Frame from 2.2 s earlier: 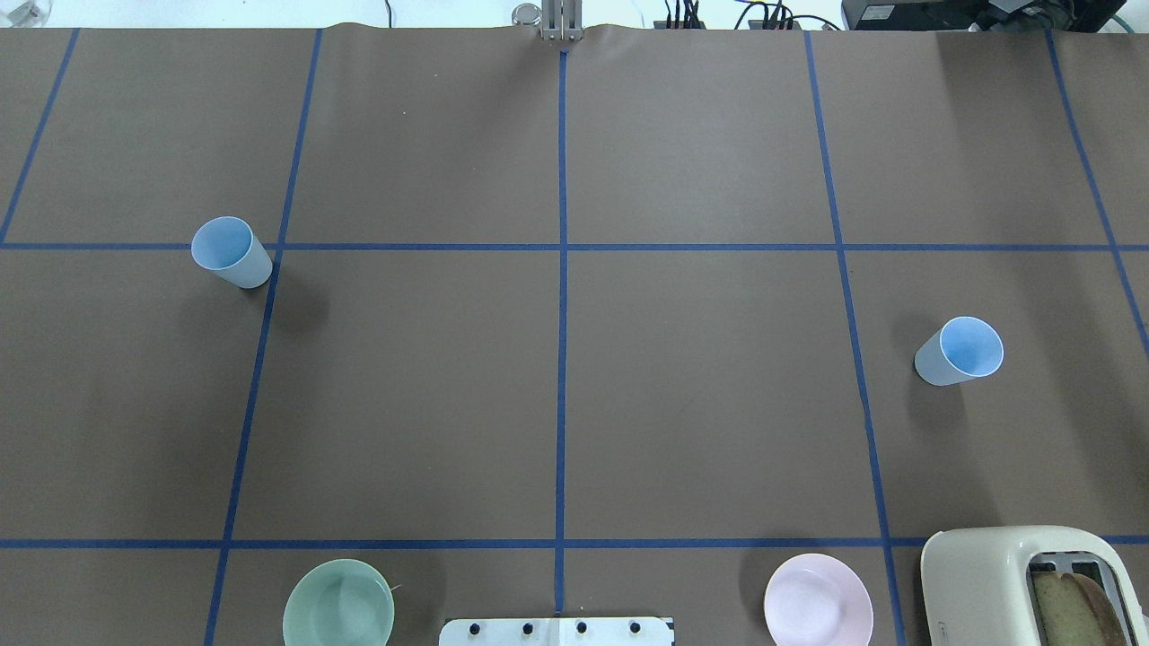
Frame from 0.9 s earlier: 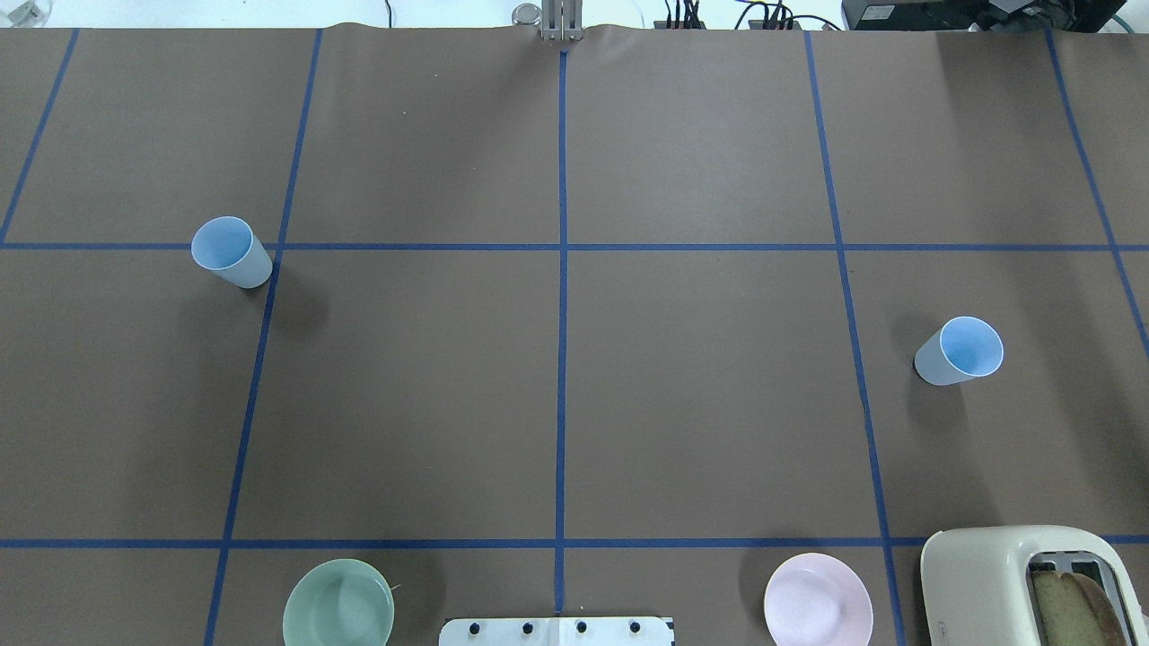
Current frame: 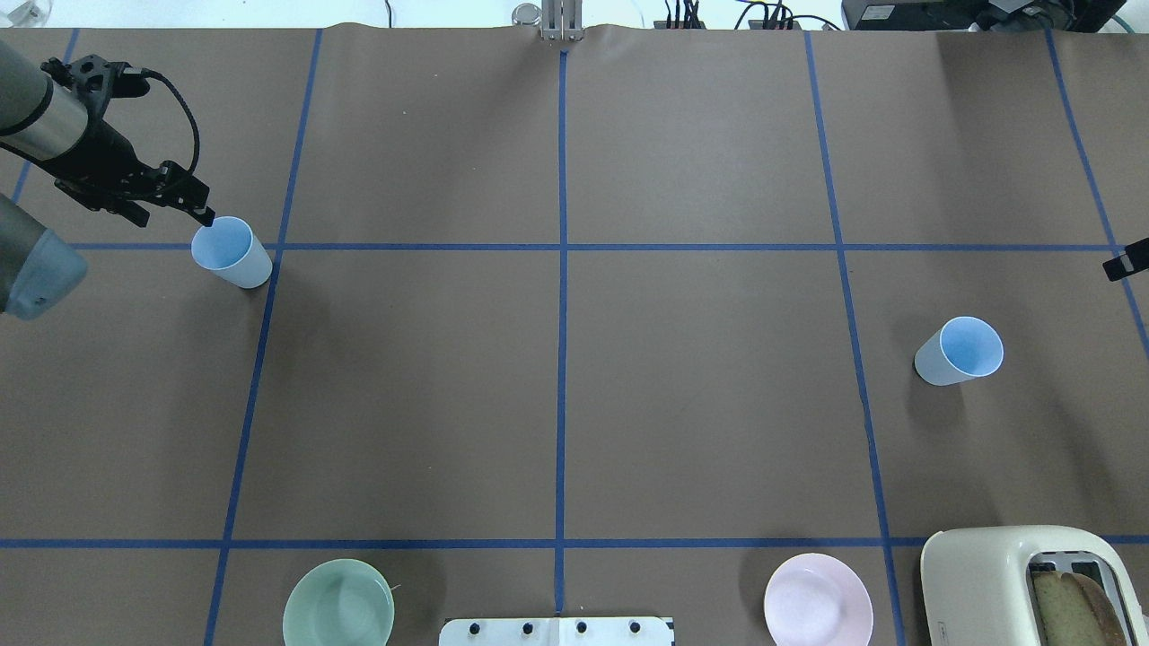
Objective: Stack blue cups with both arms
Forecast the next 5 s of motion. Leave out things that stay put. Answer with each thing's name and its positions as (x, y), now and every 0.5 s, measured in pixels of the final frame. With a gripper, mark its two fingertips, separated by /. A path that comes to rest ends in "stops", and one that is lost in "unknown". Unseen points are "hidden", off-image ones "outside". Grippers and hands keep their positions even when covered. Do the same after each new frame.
robot's left gripper: (145, 218)/(206, 219) (160, 226)/(219, 227) (172, 233)/(227, 234) (179, 237)/(230, 238) (180, 240)/(229, 242) (179, 246)/(224, 247) (180, 245)/(225, 247) (184, 247)/(224, 248) (196, 251)/(221, 252) (205, 252)/(215, 252) (210, 252)/(211, 252)
robot's right gripper: (1110, 271)/outside (1078, 315)/(1132, 303) (1048, 318)/(1101, 305) (983, 307)/(1037, 293) (980, 309)/(1033, 295) (975, 318)/(1026, 304) (971, 331)/(1018, 317) (972, 337)/(1019, 323) (977, 348)/(1017, 335) (980, 354)/(1007, 345) (991, 353)/(996, 352)

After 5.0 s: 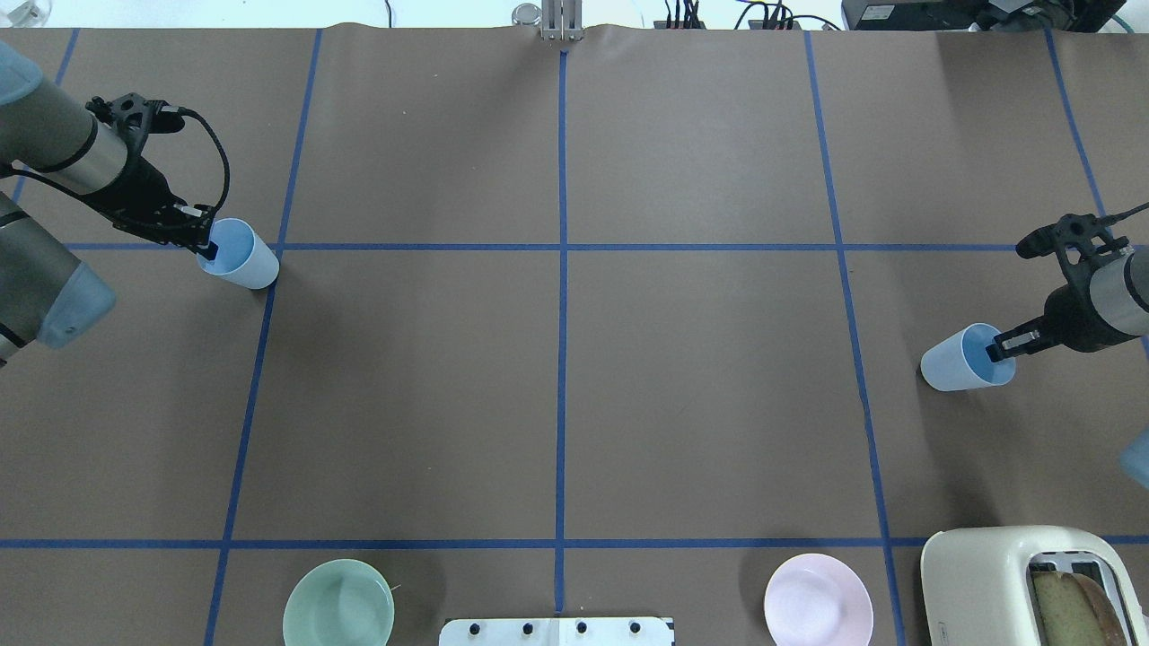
light blue cup: (239, 255) (251, 243) (263, 232) (276, 221) (351, 213) (432, 247) (525, 291) (540, 298) (554, 306) stops
light blue cup: (968, 359) (965, 349) (962, 340) (958, 329) (913, 282) (842, 270) (730, 267) (704, 267) (679, 267) (664, 266) (656, 262)
robot's left gripper: (210, 252)/(211, 252) (211, 250)/(213, 250) (214, 246)/(216, 246) (242, 223)/(244, 223) (344, 226)/(345, 226) (449, 274)/(451, 274) (505, 297)/(507, 296) (525, 311)/(526, 311) (529, 313)/(530, 313) (528, 311)/(530, 311) (514, 312)/(550, 304)
robot's right gripper: (991, 353)/(996, 352) (984, 348)/(987, 347) (986, 345)/(988, 344) (982, 324)/(985, 323) (927, 267)/(930, 266) (824, 254)/(827, 254) (742, 270)/(745, 270) (716, 269)/(719, 269) (703, 267)/(706, 267) (693, 264)/(696, 264) (686, 261)/(690, 261)

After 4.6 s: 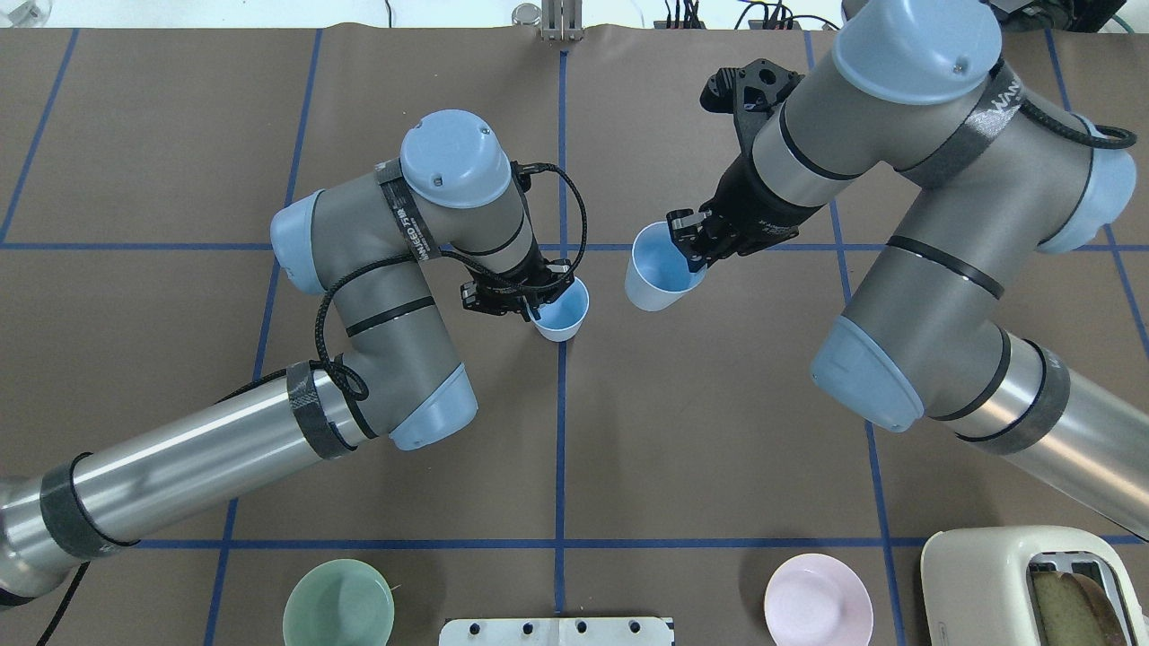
light blue cup: (663, 266) (654, 261) (621, 264) (574, 259) (555, 260) (554, 269) (555, 279) (557, 288) (557, 299) stops
robot's left gripper: (527, 311)/(532, 310) (513, 310)/(551, 301) (470, 272)/(508, 265) (363, 228)/(401, 224) (298, 206)/(335, 204) (289, 205)/(326, 203) (289, 206)/(325, 204) (289, 206)/(325, 204) (288, 205)/(325, 204) (285, 202)/(321, 200) (226, 157)/(268, 156)
robot's right gripper: (692, 264)/(695, 263) (684, 260)/(687, 260) (659, 260)/(662, 260) (606, 257)/(609, 256) (584, 252)/(587, 251) (581, 270)/(584, 270) (586, 277)/(589, 276) (586, 280)/(589, 280) (578, 283)/(596, 280) (563, 278)/(622, 268) (708, 189)/(779, 178)

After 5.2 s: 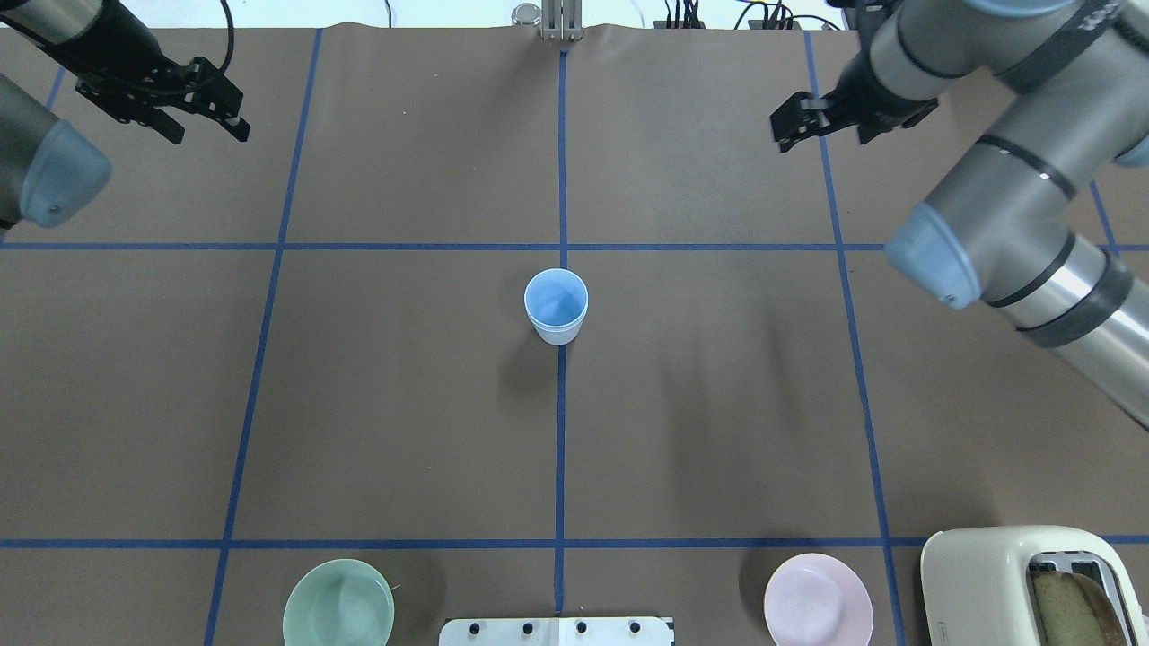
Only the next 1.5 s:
robot's left gripper: (189, 140)/(245, 138) (80, 109)/(145, 119) outside outside
robot's right gripper: (776, 151)/(849, 142) (981, 107)/(1059, 90) outside outside

